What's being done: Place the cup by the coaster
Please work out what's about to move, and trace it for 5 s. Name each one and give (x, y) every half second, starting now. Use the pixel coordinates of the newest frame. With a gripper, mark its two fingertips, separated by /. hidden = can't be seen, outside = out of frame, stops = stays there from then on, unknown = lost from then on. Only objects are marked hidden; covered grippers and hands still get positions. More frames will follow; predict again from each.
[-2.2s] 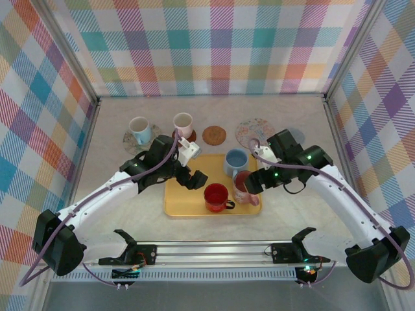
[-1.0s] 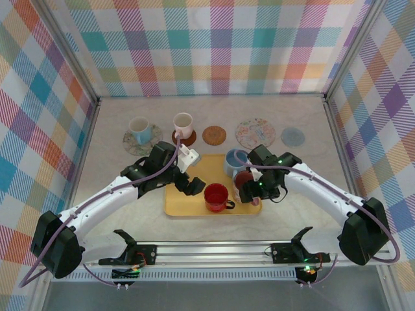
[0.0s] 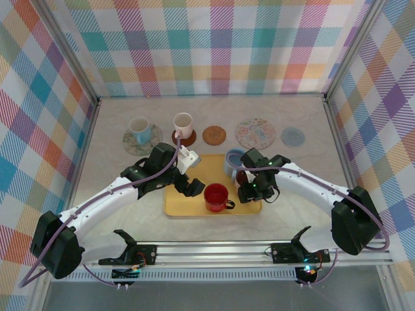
pink patterned mug: (245, 186) (244, 186) (243, 186) (242, 185) (237, 179) (234, 169) (236, 142) (238, 115) (237, 100) (233, 103) (228, 106)
robot's left gripper: (189, 168)/(204, 184) (189, 168)/(204, 184) (189, 166)/(204, 182) (189, 164)/(204, 180) (191, 157)/(207, 173) (190, 146)/(207, 162) (184, 123)/(205, 134) (179, 121)/(200, 128) (174, 122)/(195, 127) (175, 125)/(195, 130) (175, 129)/(195, 134)
robot's right gripper: (244, 199)/(256, 197) (247, 199)/(253, 197) (248, 199)/(253, 198) (249, 200)/(253, 198) (245, 198)/(249, 196) (240, 185)/(244, 182) (241, 151)/(245, 149) (246, 121)/(250, 120) (244, 112)/(248, 111) (242, 111)/(246, 110) (236, 115)/(240, 114)

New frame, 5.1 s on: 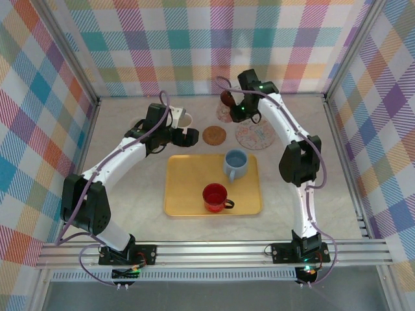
pink patterned mug: (228, 107) (218, 118) (214, 124) (214, 127) stops
robot's left gripper: (175, 130)/(195, 135) (174, 136)/(194, 140) (173, 139)/(193, 143) (173, 139)/(193, 144) (173, 139)/(193, 143) (173, 139)/(193, 144) (173, 139)/(193, 144) (173, 139)/(193, 143) (170, 136)/(191, 141) (167, 132)/(187, 140) (171, 140)/(190, 152)
robot's right gripper: (234, 118)/(238, 116) (226, 127)/(229, 125) (222, 131)/(225, 129) (225, 136)/(228, 133) (223, 137)/(226, 135) (222, 138)/(225, 135) (220, 136)/(225, 132) (219, 134)/(225, 130) (217, 130)/(229, 121) (216, 128)/(235, 114) (223, 139)/(240, 123)

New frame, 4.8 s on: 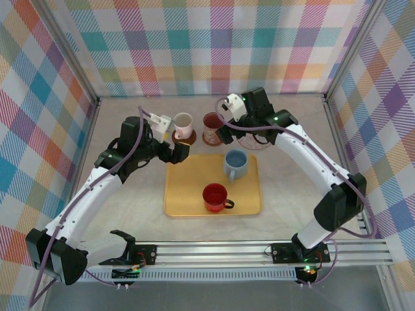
robot's left gripper: (169, 136)/(189, 147) (173, 147)/(191, 160) (170, 160)/(188, 174) (170, 171)/(187, 186) (170, 175)/(186, 191) (168, 175)/(185, 190) stops
robot's right gripper: (220, 132)/(238, 117) (229, 159)/(244, 141) (234, 192)/(241, 169) (233, 213)/(233, 189) (227, 214)/(228, 193) (222, 207)/(223, 191) (223, 208)/(225, 191) (225, 208)/(227, 191) (223, 207)/(225, 192) (223, 204)/(223, 193) (222, 201)/(222, 197)

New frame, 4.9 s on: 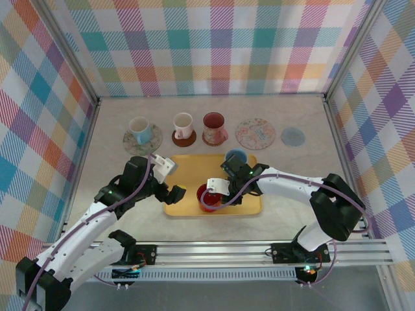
red mug with black handle: (210, 198) (210, 197) (210, 181) (221, 164) (240, 148) (258, 132) (260, 126) (258, 122) (258, 124) stops
robot's left gripper: (167, 173)/(184, 188) (167, 173)/(184, 188) (166, 164)/(184, 179) (172, 142)/(191, 157) (182, 135)/(201, 149) (190, 134)/(208, 148) (195, 137)/(212, 151) stops
robot's right gripper: (222, 201)/(223, 196) (222, 201)/(222, 197) (219, 192)/(220, 188) (231, 156)/(233, 153) (256, 140)/(259, 138) (266, 139)/(269, 138) (265, 138)/(268, 137) (262, 132)/(265, 131) (261, 134)/(264, 133) (260, 136)/(264, 134) (258, 135)/(266, 133)

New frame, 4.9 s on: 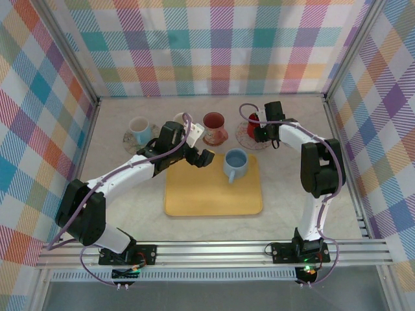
robot's left gripper: (196, 140)/(213, 153) (196, 140)/(213, 153) (197, 138)/(213, 151) (196, 133)/(213, 147) (188, 127)/(207, 142) (178, 138)/(197, 153) (173, 152)/(192, 165) (171, 157)/(190, 170) stops
robot's right gripper: (258, 135)/(266, 133) (256, 135)/(268, 131) (254, 132)/(273, 127) (256, 126)/(277, 121) (249, 128)/(271, 124) (238, 148)/(260, 145) (234, 167)/(256, 164) (228, 177)/(250, 175) (233, 180)/(256, 176) (236, 184)/(257, 179) (232, 182)/(251, 178)

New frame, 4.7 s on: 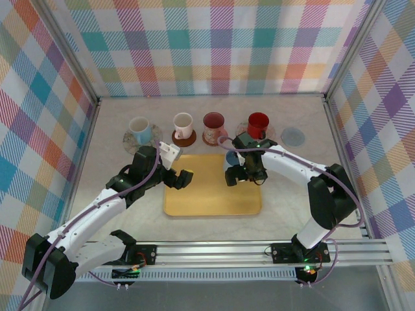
solid blue mug: (235, 164) (236, 164) (236, 164) (236, 164) (238, 166) (254, 148) (269, 131) (297, 120) (302, 118) (297, 126) (294, 130)
robot's left gripper: (171, 159)/(190, 171) (172, 159)/(191, 172) (172, 159)/(191, 172) (172, 160)/(191, 172) (173, 159)/(192, 171) (179, 148)/(198, 160) (192, 133)/(210, 146) (203, 129)/(221, 142) (210, 132)/(227, 146) (221, 133)/(236, 146) (228, 133)/(243, 147)
robot's right gripper: (232, 183)/(253, 178) (234, 182)/(251, 179) (238, 179)/(249, 177) (239, 177)/(242, 176) (241, 180)/(245, 179) (247, 168)/(250, 167) (271, 147)/(275, 147) (298, 134)/(302, 135) (301, 130)/(305, 130) (298, 139)/(301, 139) (296, 144)/(300, 144)

